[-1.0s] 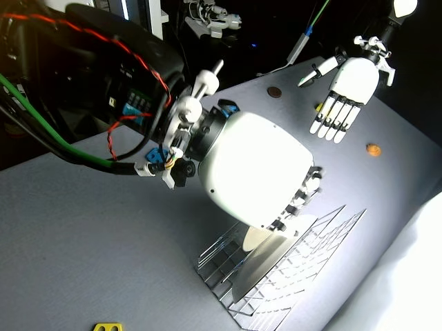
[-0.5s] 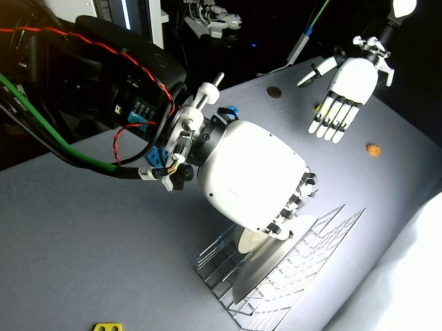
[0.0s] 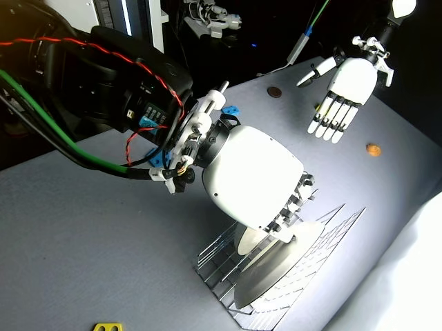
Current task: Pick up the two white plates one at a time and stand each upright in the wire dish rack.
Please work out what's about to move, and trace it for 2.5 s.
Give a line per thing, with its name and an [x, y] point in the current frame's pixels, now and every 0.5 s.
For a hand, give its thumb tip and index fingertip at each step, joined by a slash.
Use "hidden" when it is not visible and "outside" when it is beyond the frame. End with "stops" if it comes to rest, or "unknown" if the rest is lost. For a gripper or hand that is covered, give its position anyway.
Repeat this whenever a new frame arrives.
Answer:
white plate: [278, 264] [272, 267] [267, 270] [267, 265] stops
left robot hand: [264, 188]/[294, 198] [265, 186]/[300, 199] [267, 183]/[306, 200] [279, 174]/[334, 187] [286, 165]/[354, 187] [289, 158]/[370, 194]

